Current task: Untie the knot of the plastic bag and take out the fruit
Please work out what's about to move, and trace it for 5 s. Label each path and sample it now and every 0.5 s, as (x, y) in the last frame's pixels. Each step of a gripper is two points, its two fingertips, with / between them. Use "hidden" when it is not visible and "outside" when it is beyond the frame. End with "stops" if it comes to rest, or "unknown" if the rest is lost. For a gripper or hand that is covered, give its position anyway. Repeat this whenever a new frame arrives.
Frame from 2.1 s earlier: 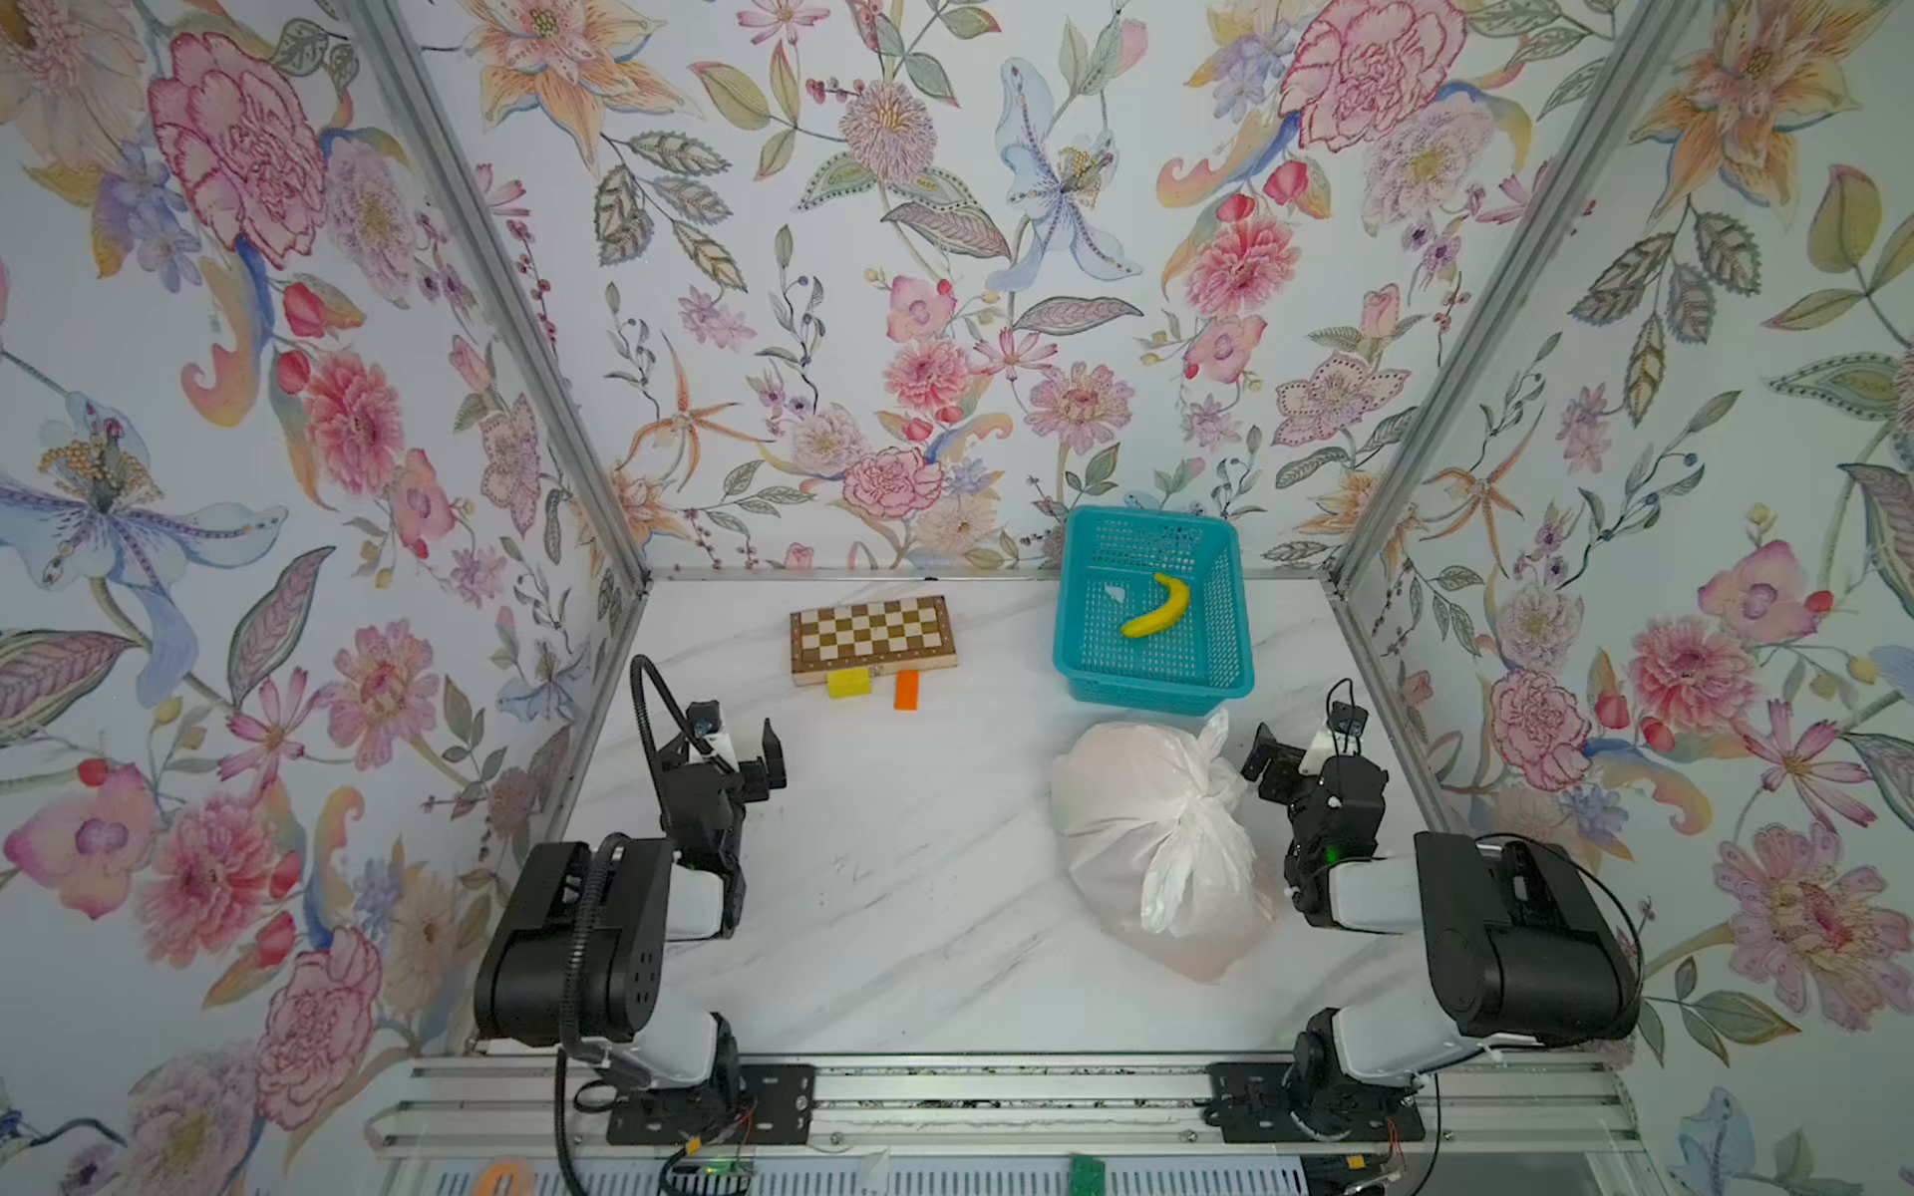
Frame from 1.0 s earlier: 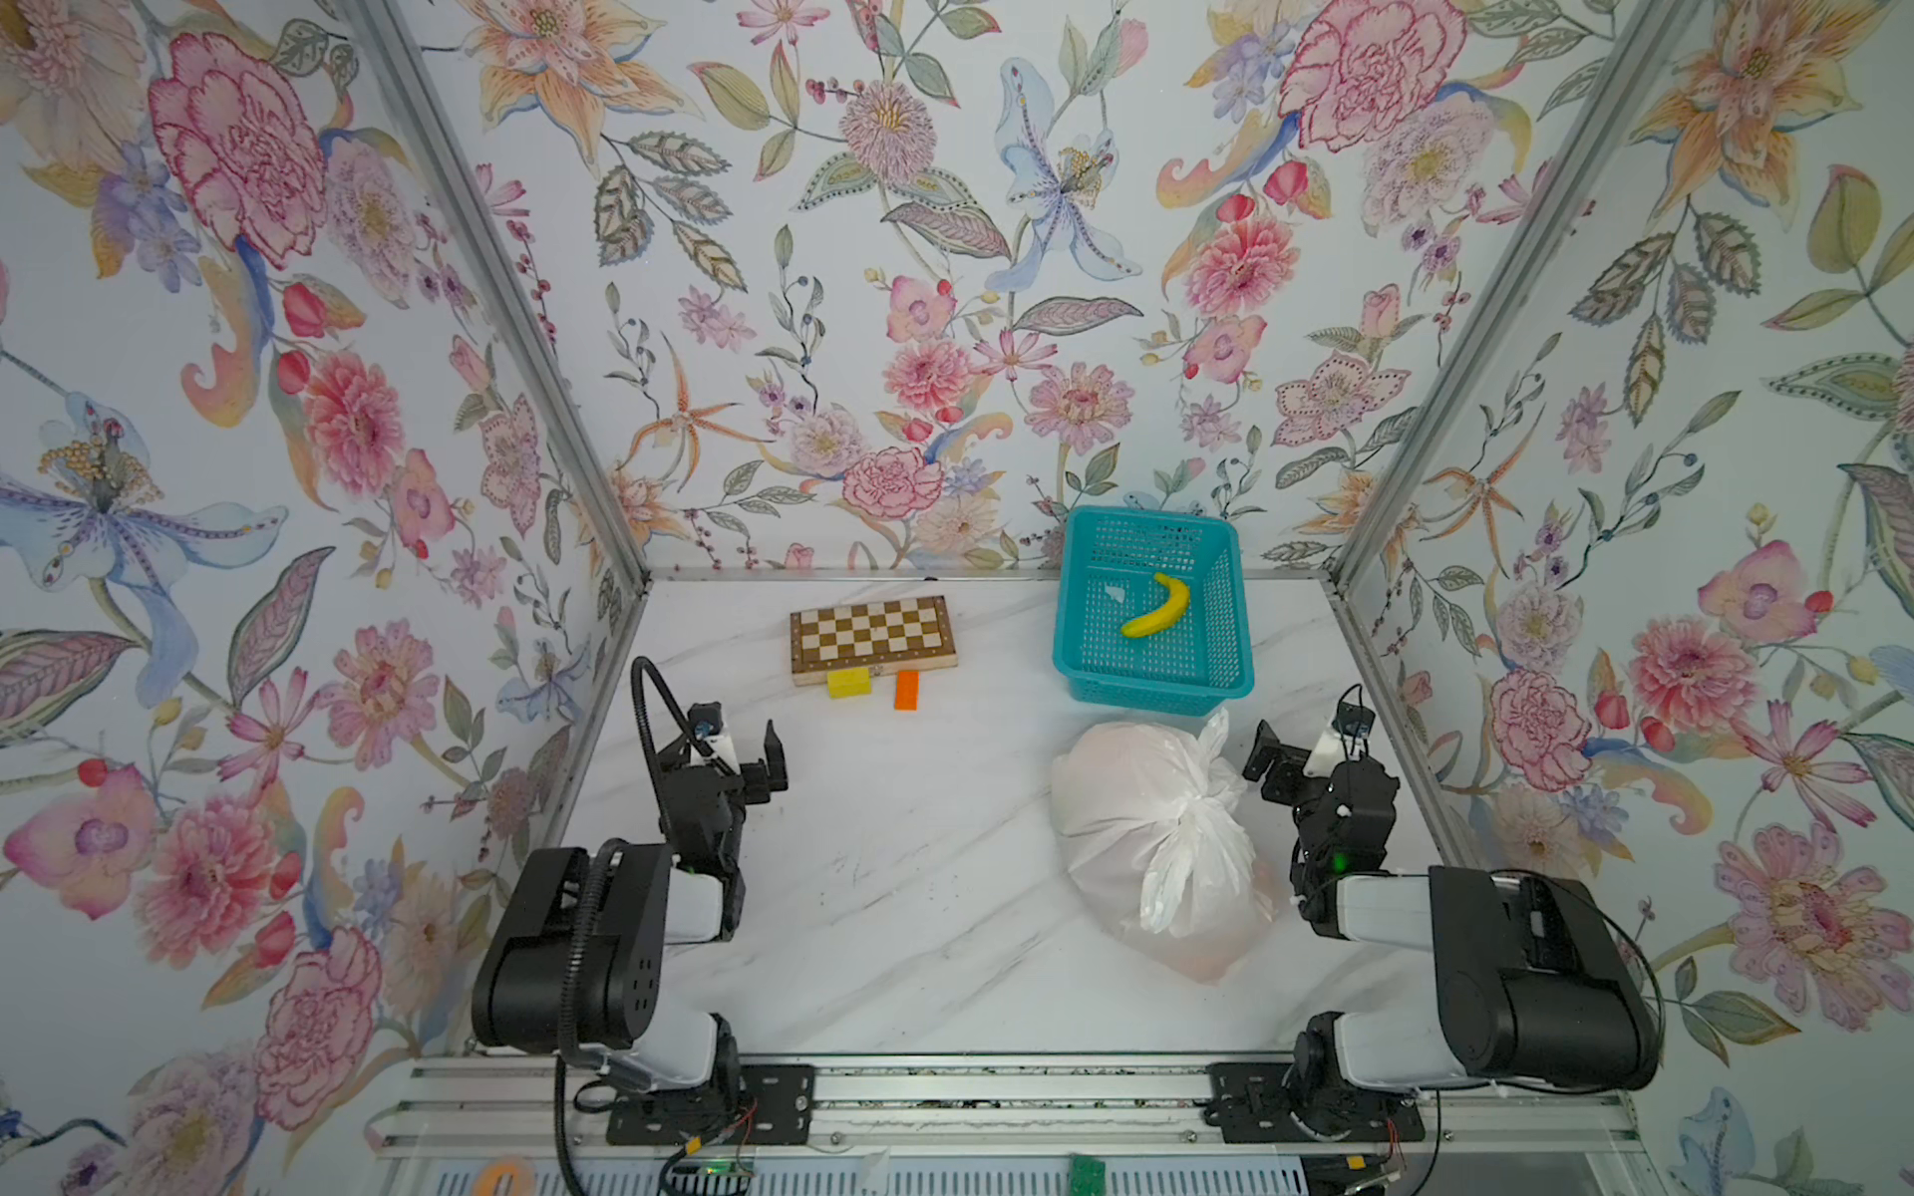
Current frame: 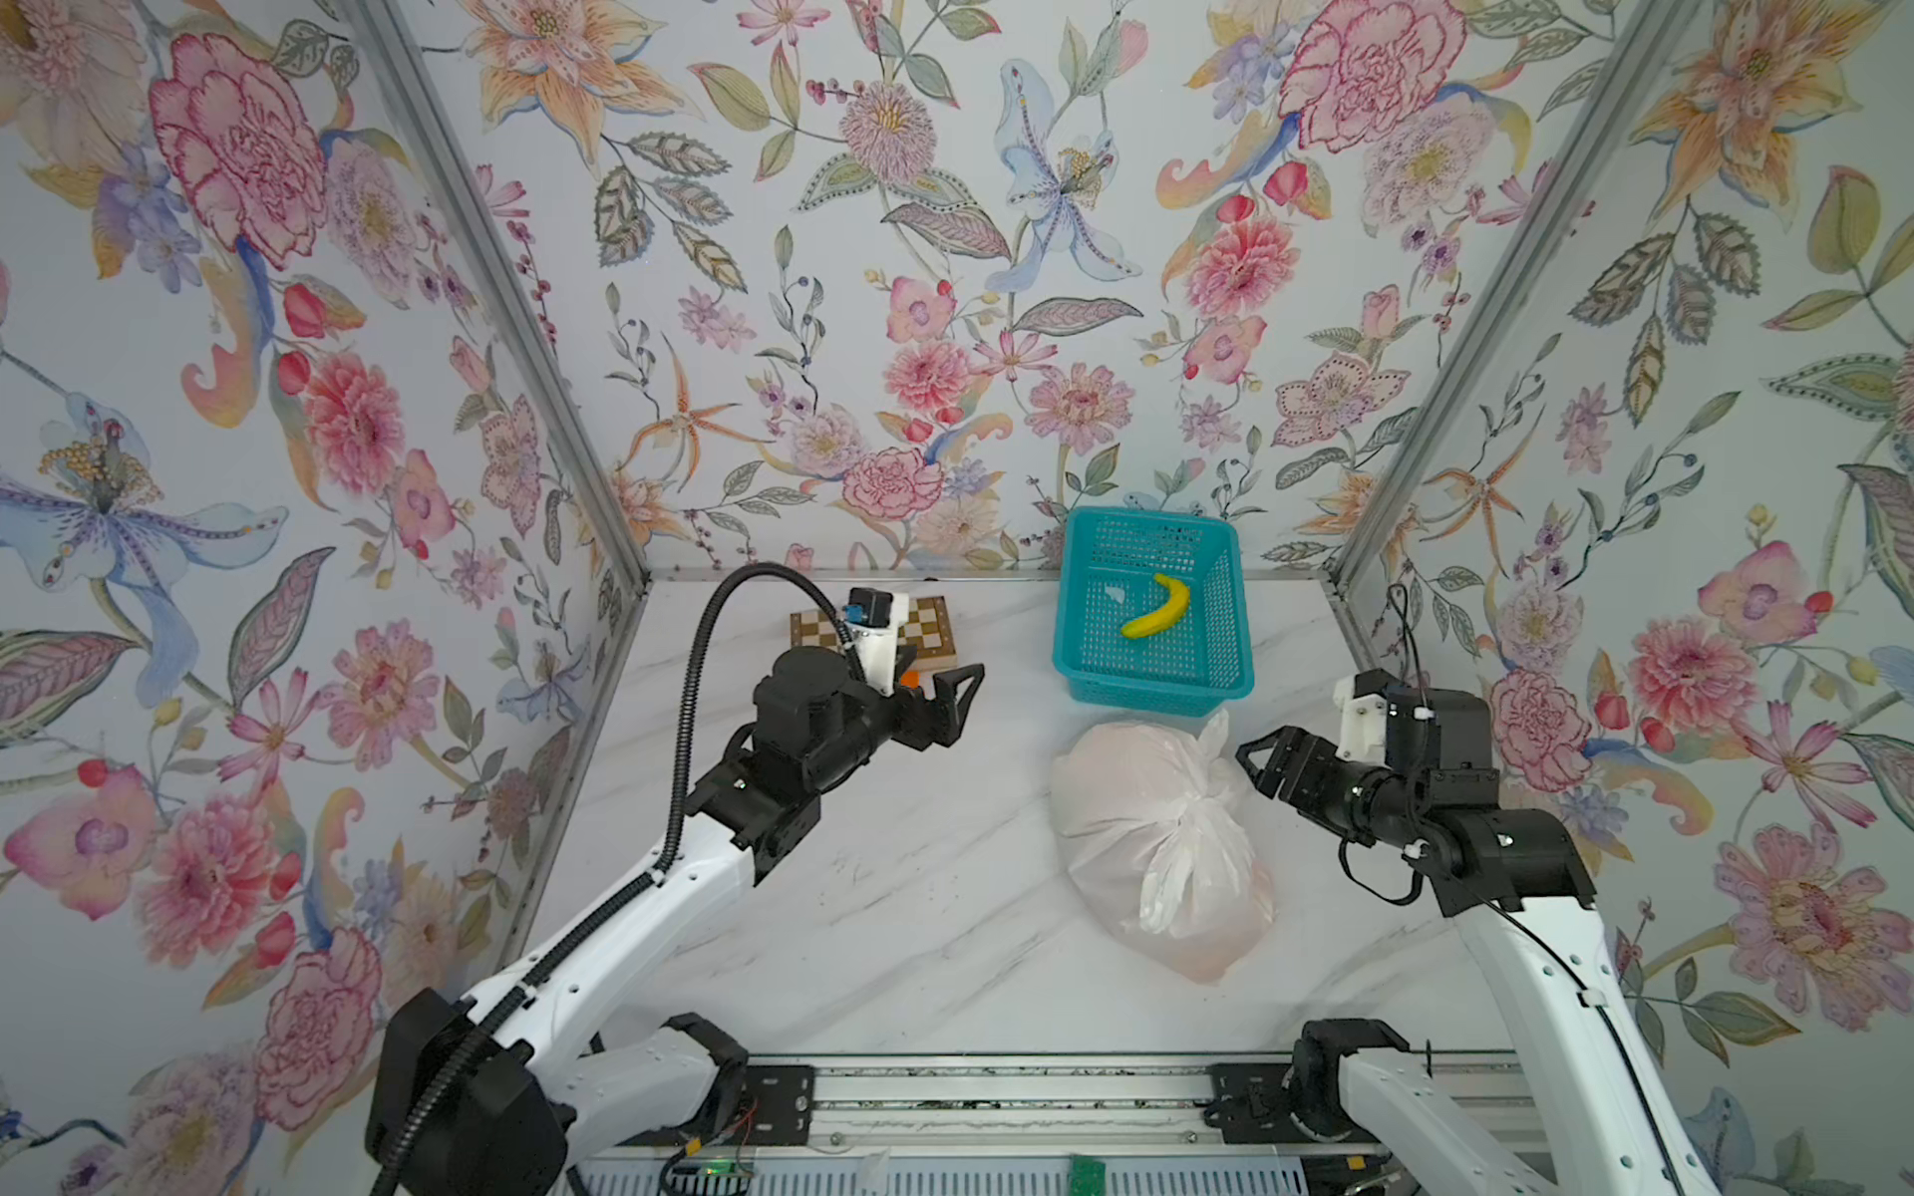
white plastic bag: (1160, 840) (1158, 841) (1156, 842) (1154, 843) (1125, 823) (1049, 812) (1011, 814) (1005, 816) stops
robot's left gripper: (919, 651)/(983, 671) (1061, 694)/(1106, 740) (1101, 730)/(1140, 784) (1124, 775)/(1131, 785) (1082, 751)/(1084, 753) (987, 706)/(989, 707) (897, 721)/(902, 721) (926, 680)/(968, 737) (965, 708)/(974, 775) (976, 713)/(979, 729) (957, 642)/(965, 649)
robot's right gripper: (1240, 751)/(1290, 780) (1200, 821)/(1237, 839) (1170, 826)/(1172, 826) (1152, 820)/(1154, 820) (1122, 808)/(1124, 808) (1095, 798)/(1097, 798) (1100, 840)/(1115, 840) (1057, 803)/(1098, 780) (1006, 821)/(1035, 793) (1013, 794)/(1019, 789) (1020, 790)/(1022, 787)

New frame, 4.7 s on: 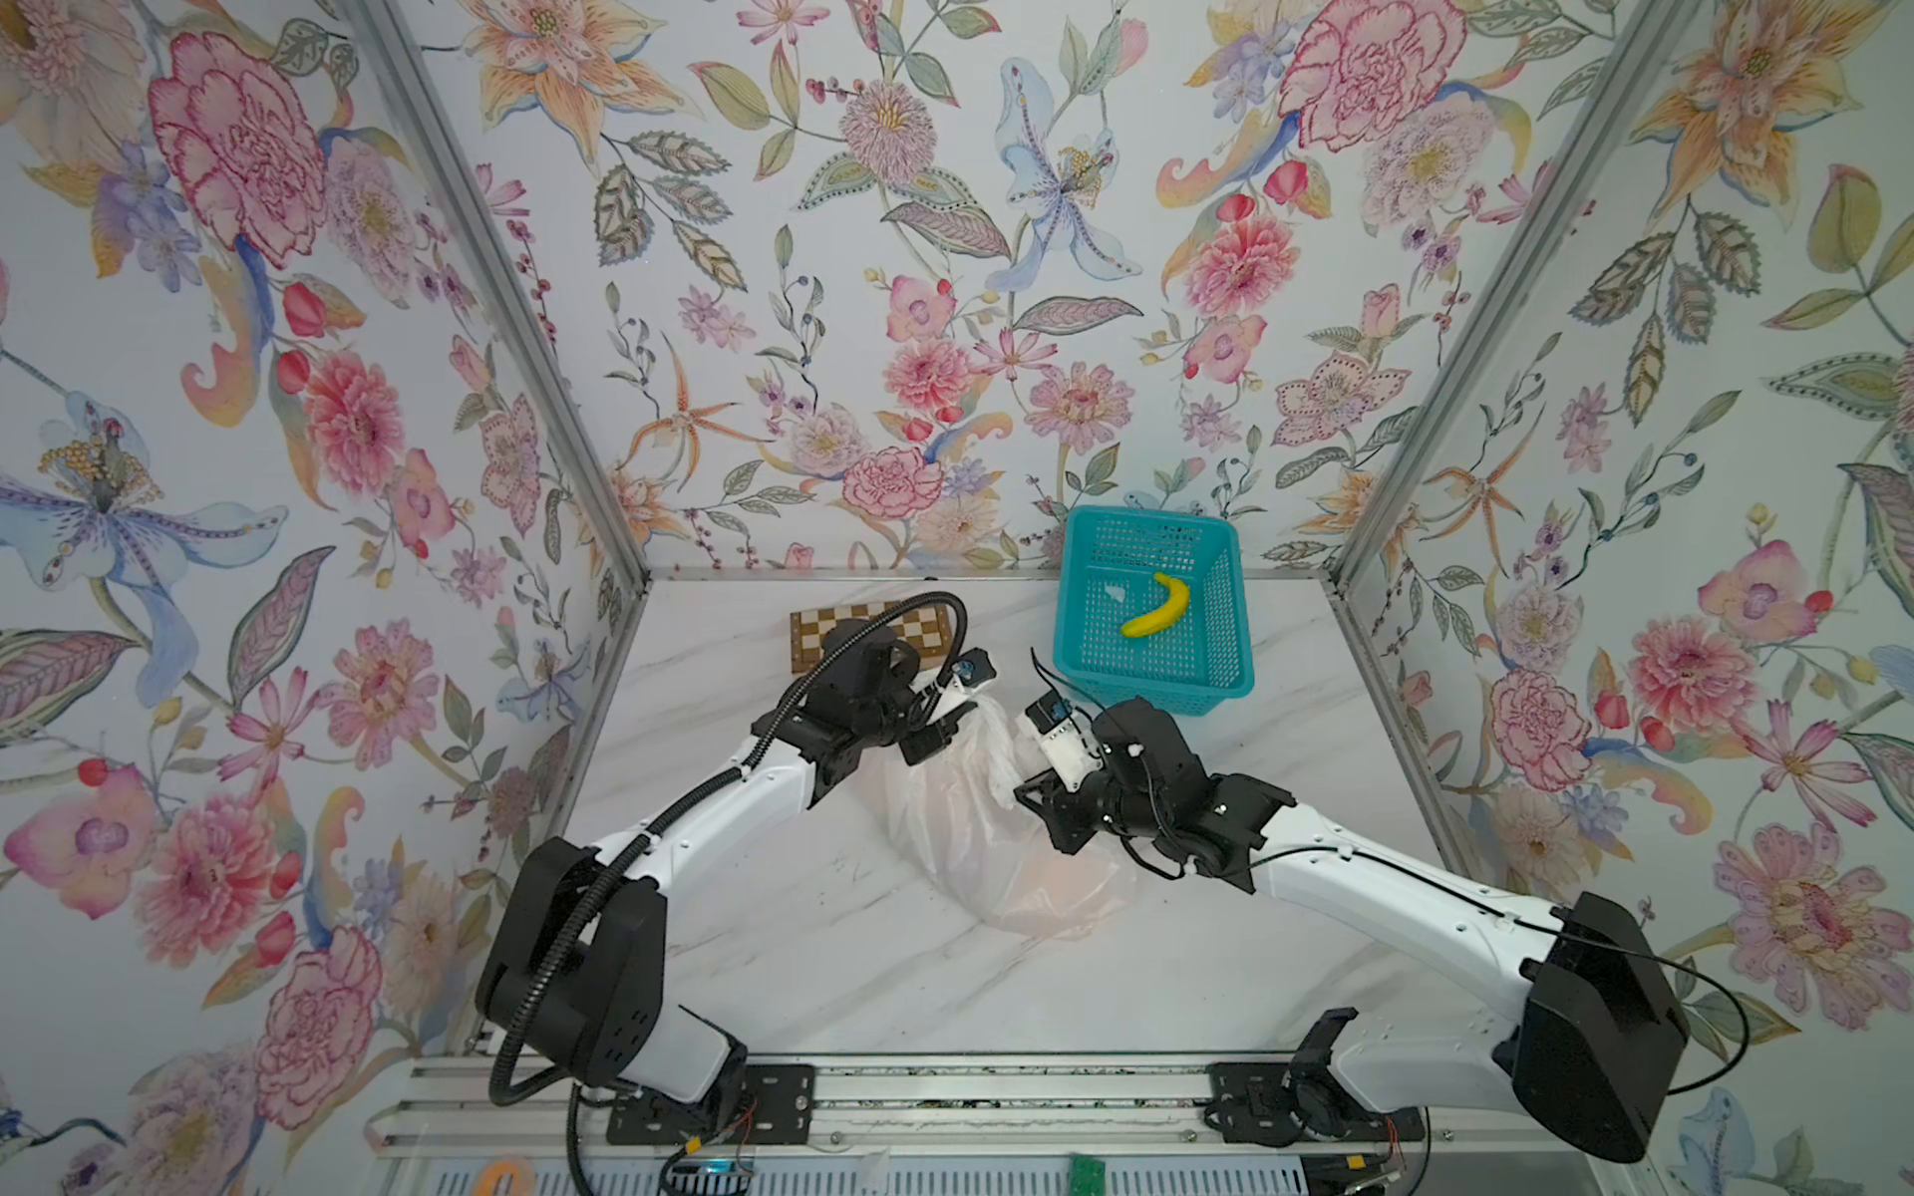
white plastic bag: (996, 816) (992, 821) (987, 825) (987, 825) (987, 825) (979, 817) (961, 797) (942, 778) (933, 768) stops
robot's left gripper: (968, 693)/(974, 705) (953, 624)/(961, 629) (954, 601)/(967, 606) (913, 628)/(944, 634) (949, 718)/(988, 729) (958, 761)/(976, 764) (953, 752)/(955, 753) (852, 710)/(855, 710) (790, 692)/(797, 693) (798, 648)/(850, 663) (908, 601)/(953, 663)
robot's right gripper: (1016, 795)/(1020, 791) (1000, 812)/(1002, 809) (950, 890)/(962, 861) (1007, 779)/(1040, 754) (990, 752)/(1026, 748) (988, 767)/(1007, 765) (982, 749)/(984, 748) (1057, 701)/(1058, 701) (1113, 685)/(1115, 685) (1078, 686)/(1115, 689) (1037, 714)/(1080, 712)

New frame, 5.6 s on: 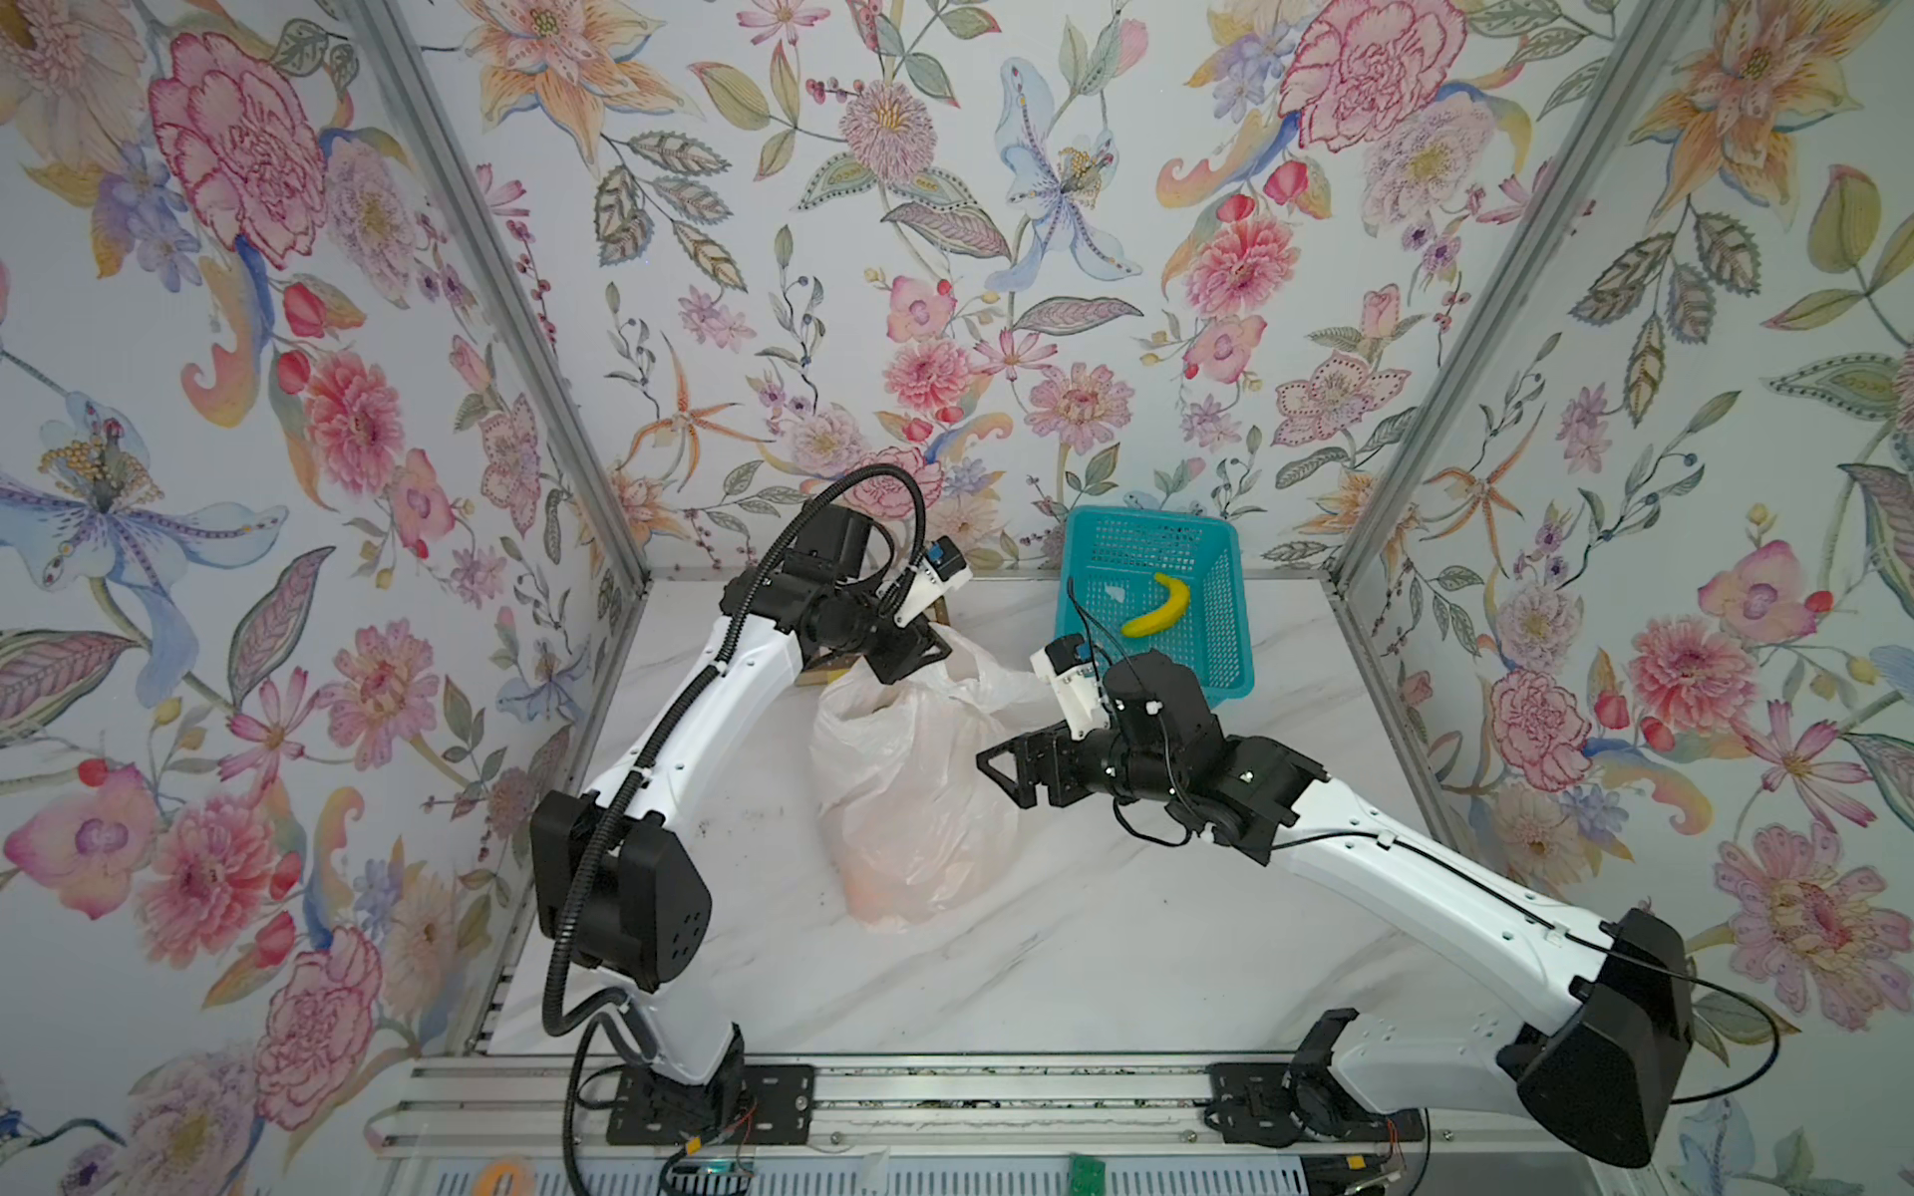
robot's left gripper: (933, 631)/(948, 652) (935, 601)/(939, 604) (924, 584)/(925, 585) (916, 565)/(920, 567) (869, 591)/(915, 610) (911, 662)/(947, 669) (854, 808)/(889, 809) (846, 791)/(898, 791) (880, 742)/(935, 746) (892, 733)/(947, 744) (914, 732)/(946, 740)
robot's right gripper: (979, 761)/(1034, 741) (925, 741)/(981, 707) (922, 784)/(935, 776) (880, 948)/(894, 930) (881, 857)/(924, 816) (925, 774)/(960, 765) (959, 814)/(1000, 809) (949, 837)/(1002, 824) (950, 787)/(1009, 780) (960, 785)/(1022, 780) (963, 781)/(1025, 777)

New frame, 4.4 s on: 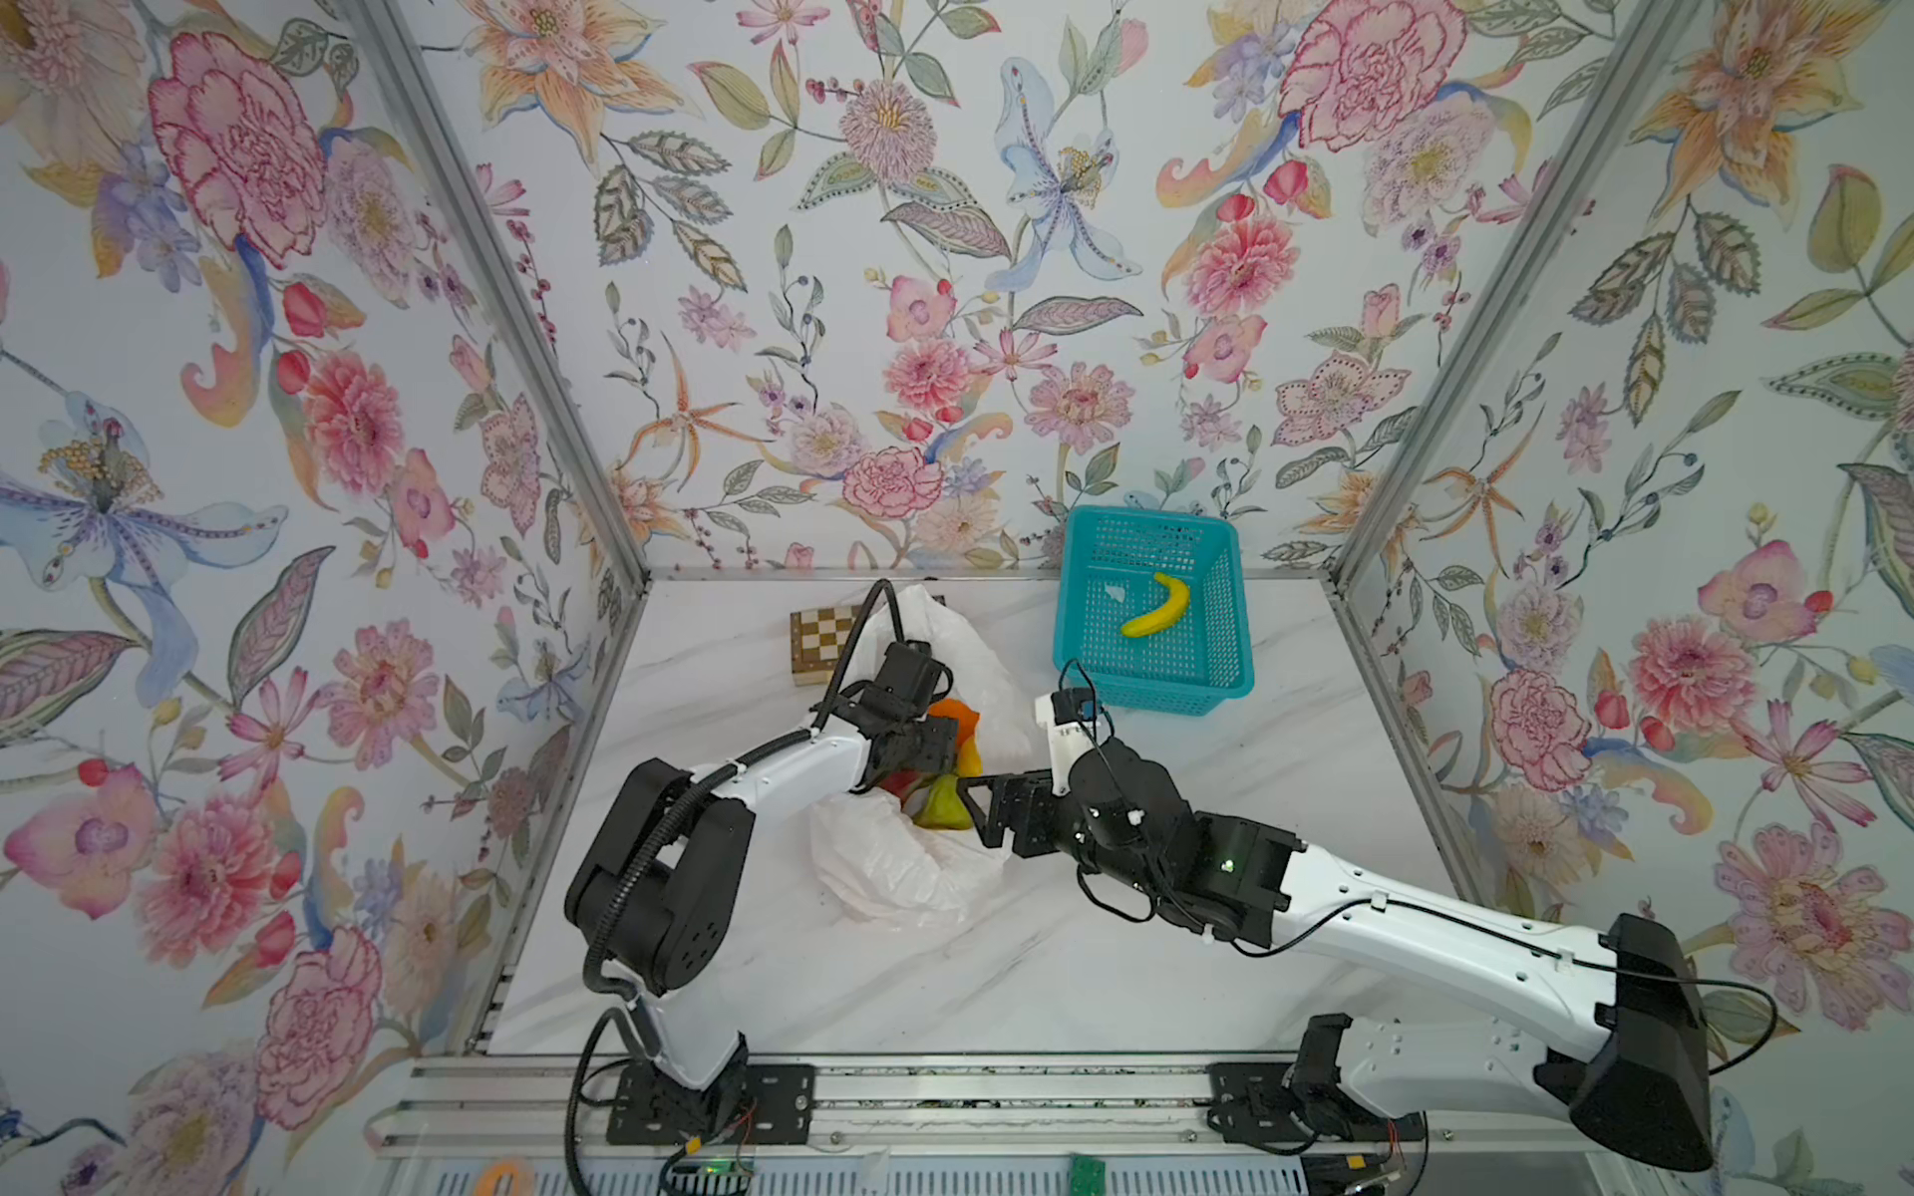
large orange: (945, 730) (959, 725) (942, 749) (927, 765) (933, 742) (988, 717) (1050, 663) (1113, 610) (1128, 604) (1120, 622) (1112, 640)
robot's left gripper: (891, 733)/(946, 742) (912, 732)/(945, 740) (913, 741)/(945, 749) (906, 751)/(937, 767) (914, 724)/(943, 752) (972, 696)/(993, 739) (1007, 688)/(1026, 738) (970, 648)/(1026, 732) (937, 661)/(1005, 727) (899, 676)/(978, 716) (880, 709)/(961, 737)
robot's right gripper: (959, 785)/(1021, 780) (962, 782)/(1025, 778) (981, 760)/(1042, 764) (999, 742)/(1056, 752) (1011, 733)/(1064, 738) (998, 711)/(1032, 718) (1000, 695)/(1014, 702) (1074, 608)/(1090, 623) (1140, 552)/(1164, 578) (1118, 585)/(1145, 607) (1094, 628)/(1121, 649)

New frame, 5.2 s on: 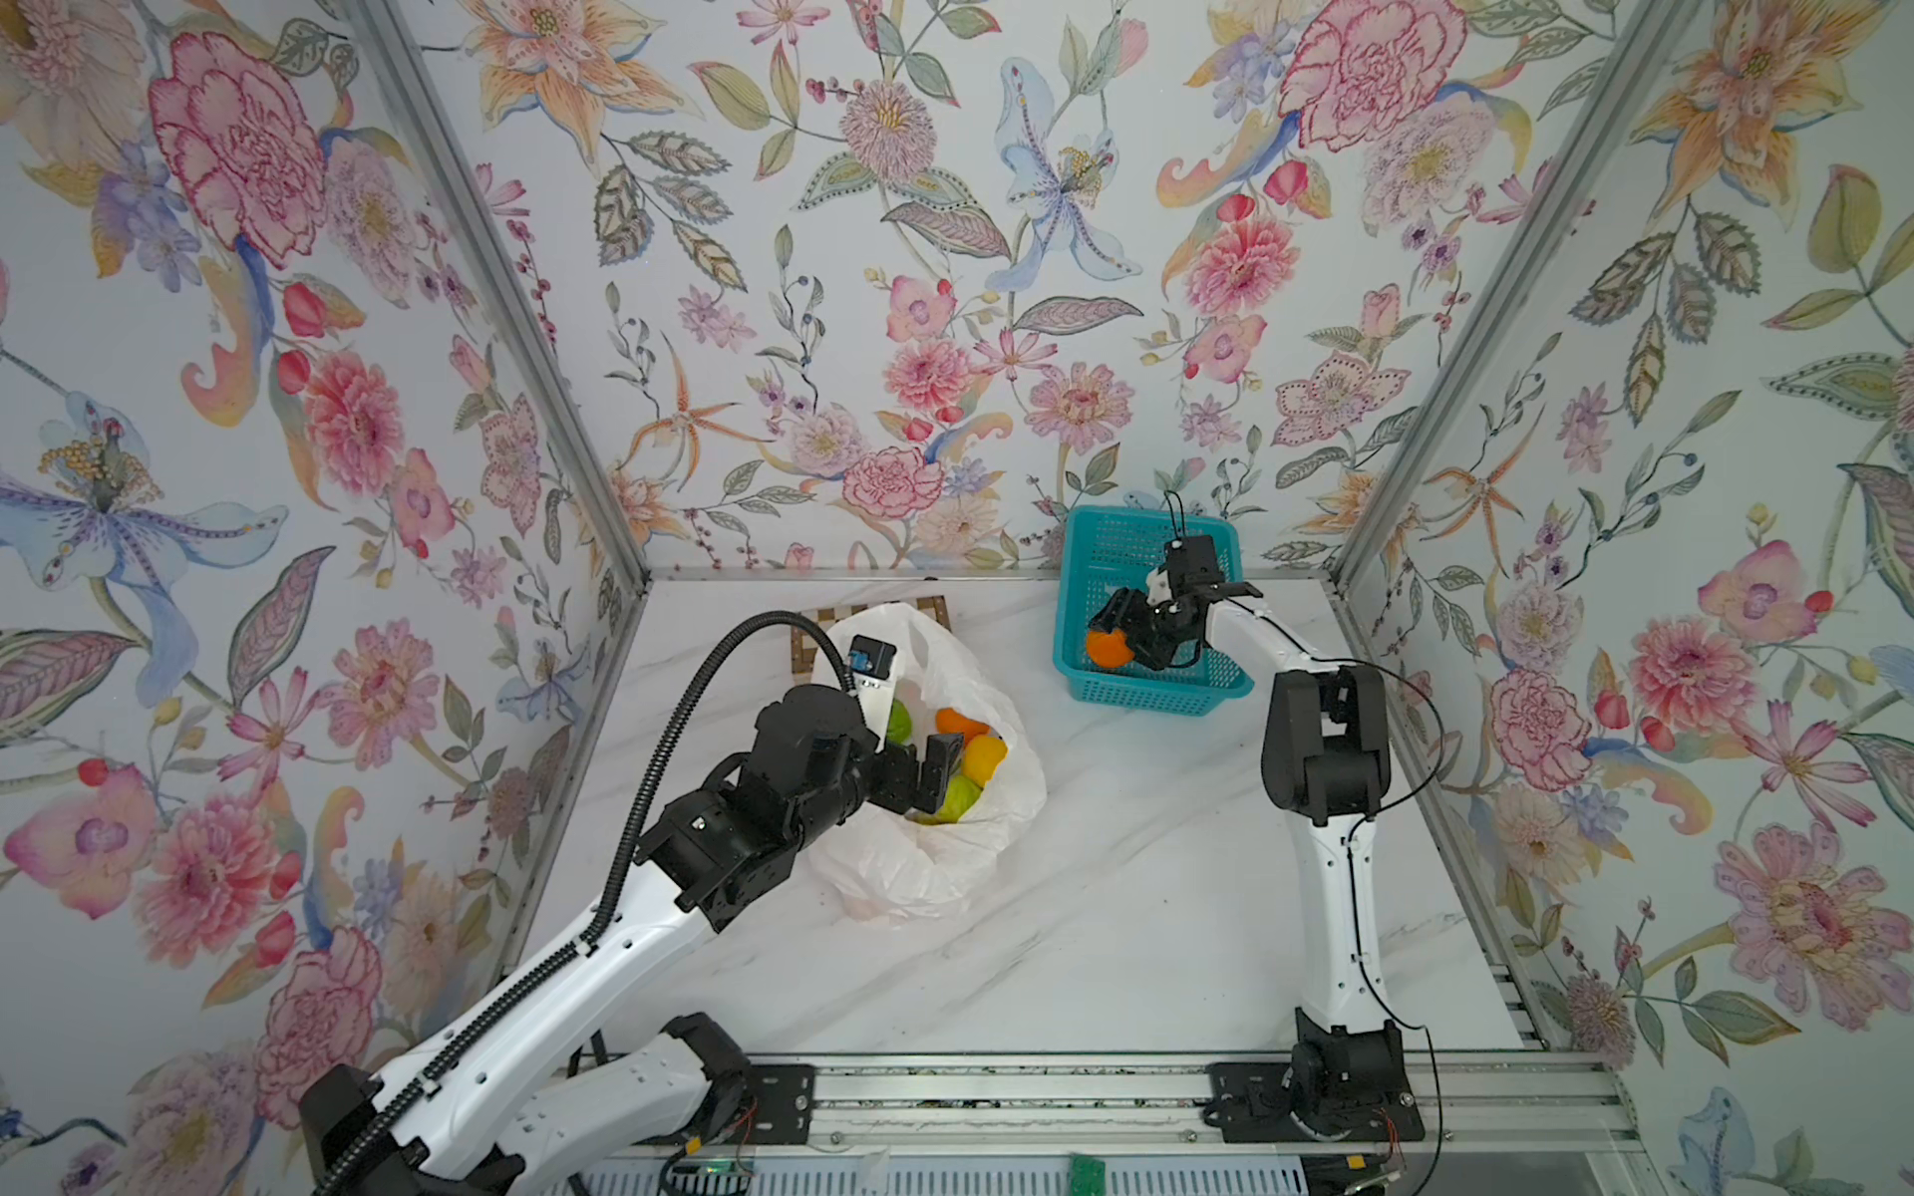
yellow-green pear: (948, 798) (948, 798) (947, 799) (945, 801) (953, 797) (960, 797) (959, 796) (957, 789) (955, 782) (966, 769) (996, 747)
robot's left gripper: (882, 713)/(962, 741) (895, 722)/(971, 750) (886, 756)/(944, 772) (873, 861)/(911, 864) (894, 802)/(946, 814) (917, 781)/(968, 790) (932, 803)/(980, 809) (946, 791)/(983, 796) (938, 782)/(973, 787) (934, 753)/(967, 768) (972, 720)/(999, 752)
robot's right gripper: (1089, 623)/(1122, 650) (1119, 555)/(1171, 590) (1042, 639)/(1104, 643) (971, 785)/(1035, 755) (1002, 785)/(1043, 767) (1010, 832)/(1052, 816) (1011, 846)/(1055, 832) (1001, 826)/(1068, 811) (1026, 759)/(1090, 765) (1043, 726)/(1094, 745) (1022, 698)/(1059, 717)

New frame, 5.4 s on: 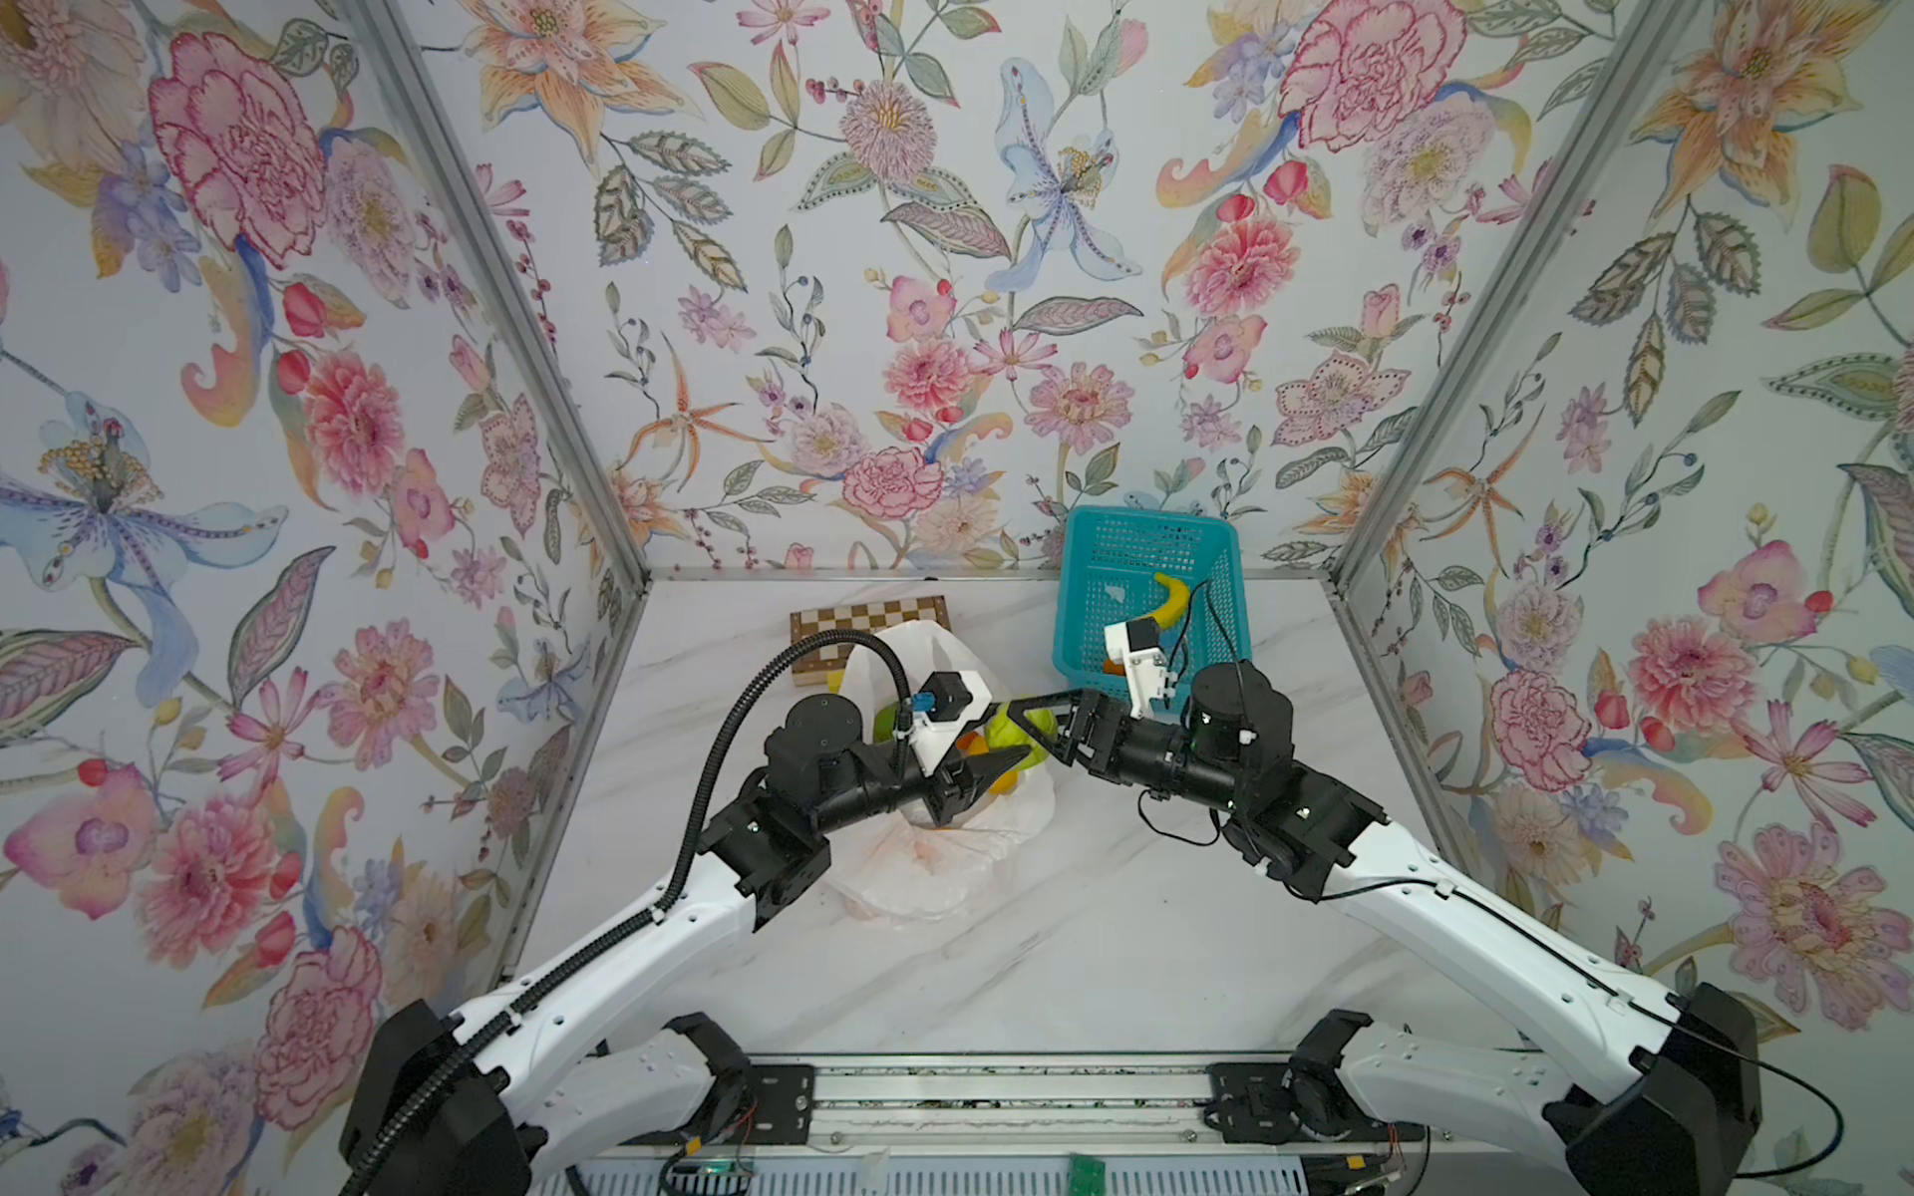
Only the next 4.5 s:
yellow-green pear: (1020, 730) (1024, 725) (1080, 660) (1154, 628) (1181, 651) (1182, 663) stops
robot's left gripper: (1007, 712)/(1029, 750) (1010, 704)/(1036, 749) (981, 679)/(1032, 750) (968, 695)/(1024, 770) (951, 704)/(1011, 773) (953, 712)/(1012, 779) (953, 716)/(1012, 780) (928, 762)/(985, 803) (919, 784)/(970, 807) (939, 766)/(985, 780)
robot's right gripper: (1011, 709)/(1042, 724) (1014, 709)/(1034, 718) (1082, 626)/(1106, 637) (1153, 598)/(1184, 609) (1172, 639)/(1202, 650) (1159, 658)/(1202, 669) (1144, 605)/(1204, 616) (1065, 645)/(1127, 644) (1025, 755)/(1085, 750) (1026, 774)/(1064, 773)

